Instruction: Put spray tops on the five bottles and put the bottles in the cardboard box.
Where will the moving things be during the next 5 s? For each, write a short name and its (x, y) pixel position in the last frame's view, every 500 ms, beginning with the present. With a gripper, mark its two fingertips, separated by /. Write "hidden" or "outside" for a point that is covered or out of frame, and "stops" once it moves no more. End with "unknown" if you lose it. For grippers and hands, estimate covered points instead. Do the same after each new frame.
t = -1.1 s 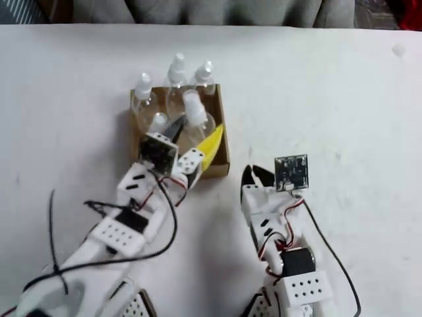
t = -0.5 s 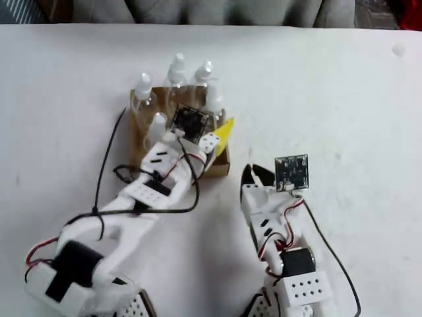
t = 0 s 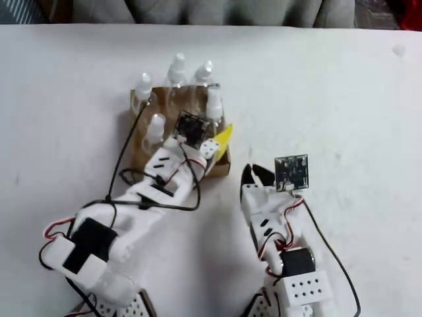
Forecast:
left gripper: (202, 118)/(232, 124) (198, 117)/(228, 122) (198, 117)/(229, 123) (198, 118)/(239, 135) (198, 118)/(243, 139) (198, 110)/(242, 131) (198, 102)/(242, 122) (196, 102)/(241, 123) (193, 108)/(241, 137) (168, 134)/(220, 163) (145, 157)/(200, 185)
right gripper: (248, 164)/(253, 164) (248, 164)/(253, 164) (248, 165)/(253, 165) (248, 165)/(253, 165) (248, 165)/(253, 165) (248, 165)/(253, 165) (248, 165)/(253, 165) (248, 165)/(253, 165) (248, 165)/(253, 165) (258, 160)/(263, 160) (263, 159)/(269, 160)

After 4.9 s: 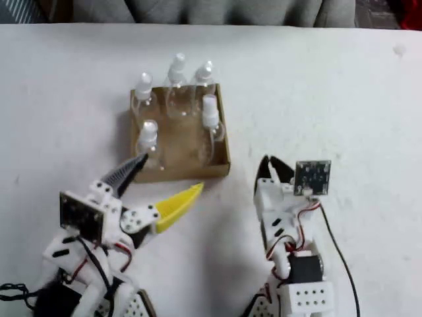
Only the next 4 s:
left gripper: (148, 154)/(203, 184) (134, 168)/(188, 190) (120, 183)/(173, 196) (116, 182)/(137, 187) (122, 190)/(133, 193) (127, 197)/(136, 201) (129, 203)/(137, 206) stops
right gripper: (266, 155)/(272, 156) (254, 176)/(260, 176) (242, 197)/(248, 196) (241, 204)/(246, 203) stops

